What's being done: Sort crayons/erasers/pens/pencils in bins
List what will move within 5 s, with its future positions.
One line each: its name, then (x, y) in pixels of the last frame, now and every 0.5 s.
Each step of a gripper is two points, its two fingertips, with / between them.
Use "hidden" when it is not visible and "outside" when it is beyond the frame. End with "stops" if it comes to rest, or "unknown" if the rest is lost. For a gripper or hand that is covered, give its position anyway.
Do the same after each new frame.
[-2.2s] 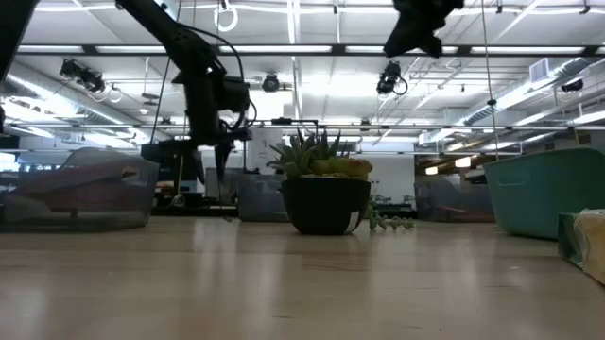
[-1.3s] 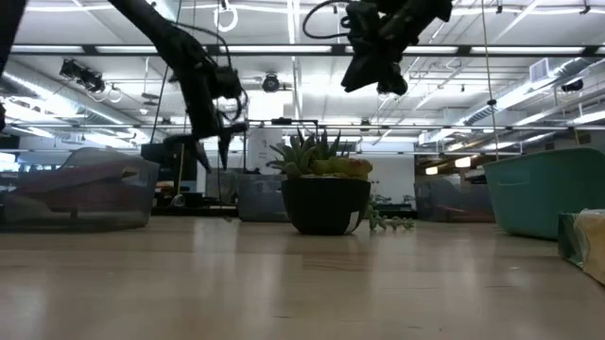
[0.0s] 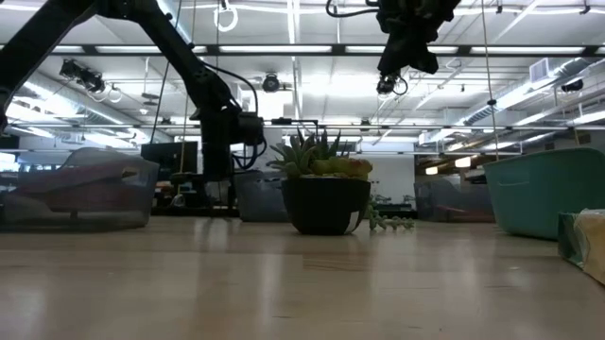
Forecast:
translucent gray plastic bin: (279, 196) (272, 194) (258, 189) (264, 196) stops
red-brown pencil: (225, 218) (211, 218) (191, 218) (187, 218) (187, 218) (187, 218) (187, 218) (187, 218) (187, 218) (183, 215) (167, 200)
robot's left gripper: (211, 222)/(228, 221) (197, 221)/(213, 222) (173, 215)/(188, 218) (187, 190)/(203, 191) (176, 188)/(174, 189) (197, 193)/(185, 193) (172, 210)/(165, 209) (189, 211)/(177, 211) (185, 222)/(174, 223) (174, 226)/(173, 226) (157, 205)/(157, 205)

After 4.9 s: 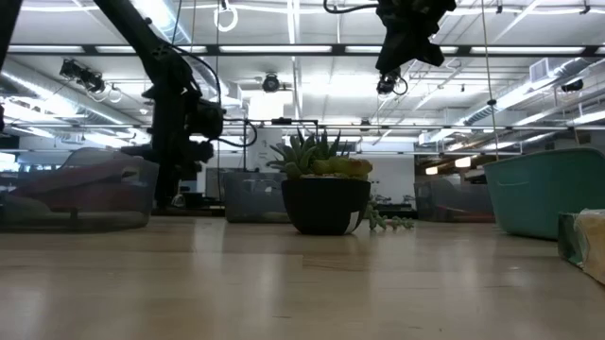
translucent gray plastic bin: (267, 197) (267, 197) (267, 197) (267, 197) (267, 197) (267, 197) (267, 197) (268, 197) (275, 197) (282, 197) (282, 197)
red-brown pencil: (168, 204) (163, 184) (163, 218) (160, 218) (158, 218) (155, 218) (164, 218) (174, 219) (190, 220) (206, 222) (205, 222)
robot's left gripper: (163, 208)/(163, 208) (165, 186)/(164, 186) (158, 190)/(157, 190) (143, 217)/(135, 217) (150, 205)/(140, 205) (152, 205)/(144, 206) (152, 220)/(141, 221) (165, 224)/(161, 224) (193, 214)/(193, 214) (221, 178)/(221, 178) (203, 139)/(203, 139)
robot's right gripper: (377, 70)/(381, 74) (377, 70)/(381, 74) (371, 67)/(374, 71) (359, 57)/(363, 61) (360, 58)/(363, 62) (360, 58)/(363, 62) (361, 58)/(364, 62) (361, 58)/(364, 63) (361, 58)/(364, 63) (361, 58)/(364, 62) (331, 65)/(331, 70)

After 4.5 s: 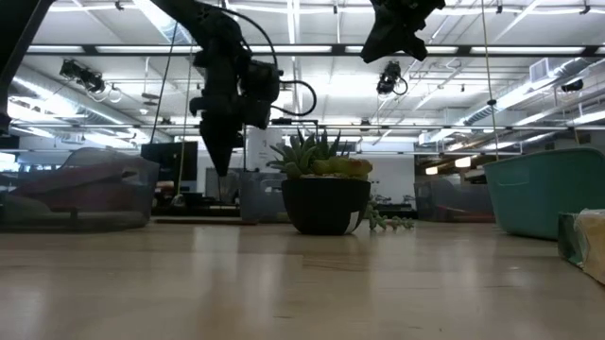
robot's left gripper: (222, 176)/(222, 176) (203, 135)/(203, 135) (212, 81)/(212, 81) (206, 27)/(206, 27) (195, 8)/(195, 8) outside stops
robot's right gripper: (361, 58)/(364, 62) (326, 70)/(327, 75) (269, 99)/(273, 106) (228, 134)/(233, 140) (235, 209)/(240, 209) (250, 216)/(255, 216) (248, 227)/(252, 227) (249, 228)/(252, 228) (246, 226)/(247, 226) (245, 212)/(245, 212) (242, 178)/(242, 179)

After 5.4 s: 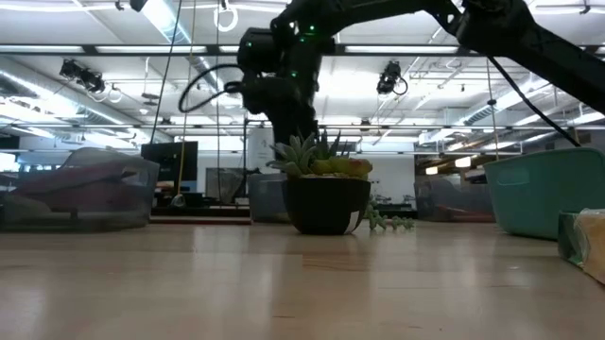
translucent gray plastic bin: (290, 197) (308, 197) (321, 197) (321, 197) (321, 197) (321, 197) (321, 197) (321, 197) (321, 197) hidden hidden
robot's right gripper: (278, 165)/(281, 168) (314, 198)/(316, 198) (317, 197)/(319, 198) (257, 126)/(260, 128) (215, 135)/(219, 140) (232, 216)/(235, 215) (238, 224)/(240, 222) (249, 239)/(250, 239) (243, 226)/(243, 226) (272, 210)/(272, 210) (226, 176)/(227, 176)

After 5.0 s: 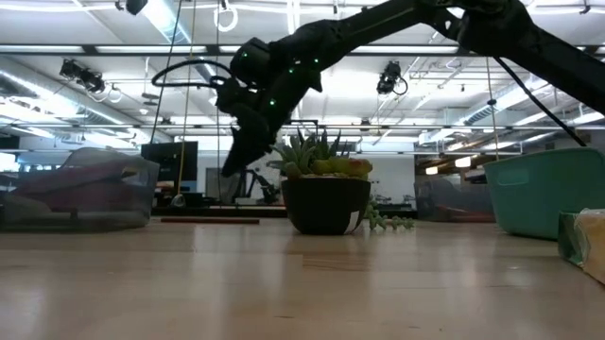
robot's left gripper: outside (170, 72)/(172, 70) (191, 125)/(190, 121) (164, 192)/(157, 188) (158, 210)/(147, 210) (164, 210)/(155, 211) (159, 218)/(150, 218) (168, 206)/(162, 205) (158, 218)/(152, 216) (168, 213)/(165, 212) (159, 216)/(155, 214)
robot's right gripper: (226, 176)/(227, 176) (249, 117)/(250, 119) (304, 14)/(305, 17) (355, 5)/(356, 7) (366, 4)/(367, 7) stops

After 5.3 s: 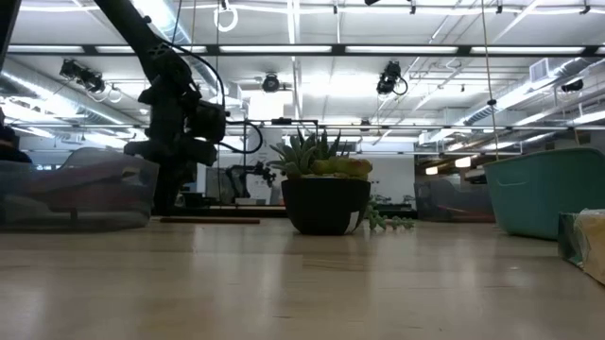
red-brown pencil: (210, 220) (210, 220) (214, 220) (237, 220) (250, 222) (248, 223) (248, 223) (248, 223) (257, 223) (279, 222) (297, 222)
robot's left gripper: (168, 216)/(163, 215) (168, 222)/(164, 221) (168, 230)/(166, 229) (190, 227)/(189, 226) (227, 201)/(227, 201) (214, 194)/(214, 193) (213, 206)/(206, 203) (201, 229)/(195, 226) (201, 240)/(200, 239) (203, 239)/(204, 239) (254, 219)/(254, 219)

